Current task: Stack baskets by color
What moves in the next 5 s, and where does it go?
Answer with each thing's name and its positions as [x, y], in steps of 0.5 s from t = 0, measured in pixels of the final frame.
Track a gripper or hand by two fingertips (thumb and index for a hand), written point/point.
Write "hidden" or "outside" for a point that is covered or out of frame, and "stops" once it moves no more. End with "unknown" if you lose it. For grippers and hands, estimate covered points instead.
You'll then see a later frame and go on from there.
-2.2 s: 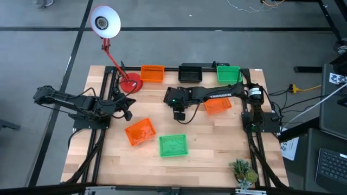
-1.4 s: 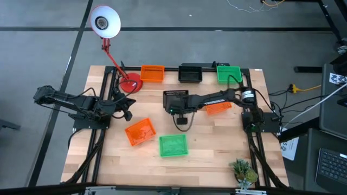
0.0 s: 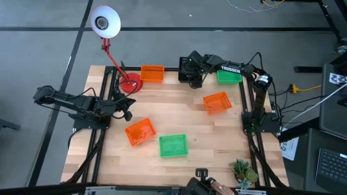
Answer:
orange basket: [217, 103] [217, 103] [217, 103] [217, 103] [217, 103] [217, 103] [217, 103] [193, 101] [172, 100] [163, 100] [163, 100]
robot's right gripper: [192, 76]/[192, 76] [192, 77]/[192, 77] [192, 79]/[192, 76] [192, 78]/[192, 73] [193, 79]/[193, 73] [200, 84]/[201, 79] [222, 100]/[225, 96] [205, 104]/[206, 103] [181, 108]/[181, 108] [176, 128]/[176, 127] [172, 143]/[170, 135]

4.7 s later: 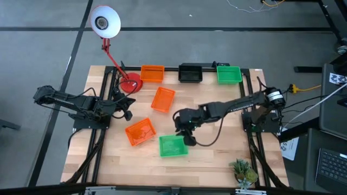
green basket: [173, 146] [173, 146] [180, 141] [190, 131] [209, 97] [223, 76] [228, 70] [228, 70] [229, 69] [230, 70] [230, 73]
robot's right gripper: [176, 135]/[176, 132] [169, 142]/[168, 134] [175, 139]/[175, 131] [196, 125]/[196, 125] [219, 88]/[219, 88] [232, 70]/[232, 70] [237, 65]/[237, 65] [242, 63]/[242, 63] [235, 60]/[235, 60] [236, 61]/[236, 60] [234, 62]/[233, 56]

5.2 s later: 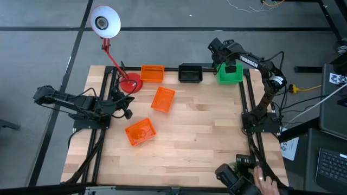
hand on the right: [253, 179]/[257, 167] [251, 181]/[255, 170] [253, 186]/[258, 174] outside outside outside outside outside outside outside outside
robot's left gripper: [135, 97]/[135, 97] [135, 97]/[135, 97] [135, 97]/[135, 97] [135, 97]/[135, 97] [135, 97]/[135, 97] [135, 97]/[135, 97] [135, 97]/[135, 97] [135, 97]/[135, 97] [135, 97]/[135, 97] [139, 97]/[139, 97] [144, 96]/[144, 96]
robot's right gripper: [233, 60]/[233, 54] [228, 63]/[229, 59] [233, 60]/[234, 56] [223, 83]/[226, 80] [227, 94]/[231, 92] [220, 86]/[225, 85] [216, 96]/[221, 95] [216, 119]/[219, 116] [210, 130]/[211, 126] [208, 128]/[207, 123] [211, 122]/[211, 116]

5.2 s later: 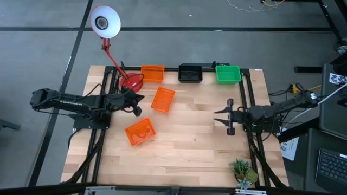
orange basket: [163, 100] [163, 100] [163, 100] [163, 100] [163, 100] [163, 98] [161, 92] [159, 85] [153, 75] [149, 67] [151, 70]
robot's left gripper: [144, 95]/[144, 95] [145, 94]/[145, 94] [150, 108]/[150, 108] [147, 112]/[147, 113] [152, 97]/[154, 99] [158, 89]/[161, 91] [157, 91]/[159, 93] [161, 93]/[161, 93] [158, 61]/[158, 61] [151, 57]/[151, 57] [156, 63]/[156, 63]
robot's right gripper: [213, 119]/[213, 114] [218, 121]/[218, 115] [219, 124]/[218, 119] stops

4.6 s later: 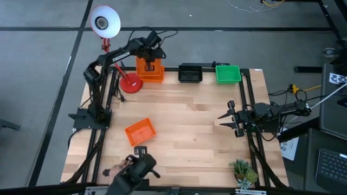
orange basket: [149, 66] [151, 70] [153, 73] [153, 75] [153, 75] [153, 76] [153, 77] [152, 77] [152, 74] stops
hand on the left: [132, 170]/[129, 160] [136, 169]/[134, 159] [138, 171]/[137, 161] [140, 171]/[139, 161] [141, 176]/[138, 164] [140, 180]/[137, 169] outside outside [139, 192]/[135, 184] outside outside
robot's left gripper: [153, 58]/[153, 58] [156, 63]/[156, 63] [159, 66]/[159, 66] [160, 65]/[159, 67] [157, 55]/[157, 58] [156, 62]/[156, 62] [157, 66]/[157, 66] [154, 90]/[154, 90] [154, 82]/[154, 82] [155, 89]/[155, 89] [140, 97]/[141, 100]

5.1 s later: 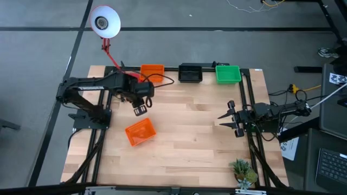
orange basket: [140, 132] [140, 132] [140, 132] [140, 132] [140, 132] [140, 132] [142, 131] [152, 108] [148, 80] [150, 72] [150, 73]
hand on the left: outside outside outside outside outside outside outside outside [126, 189]/[123, 180] [131, 179]/[129, 171] [133, 177]/[131, 169]
robot's left gripper: [140, 97]/[141, 101] [141, 106]/[143, 110] [143, 115]/[145, 118] [143, 116]/[145, 120] [142, 119]/[144, 123] [141, 120]/[143, 124] [144, 121]/[144, 122] [158, 99]/[158, 99] [149, 67]/[149, 67] [155, 64]/[155, 64] [156, 64]/[156, 64]

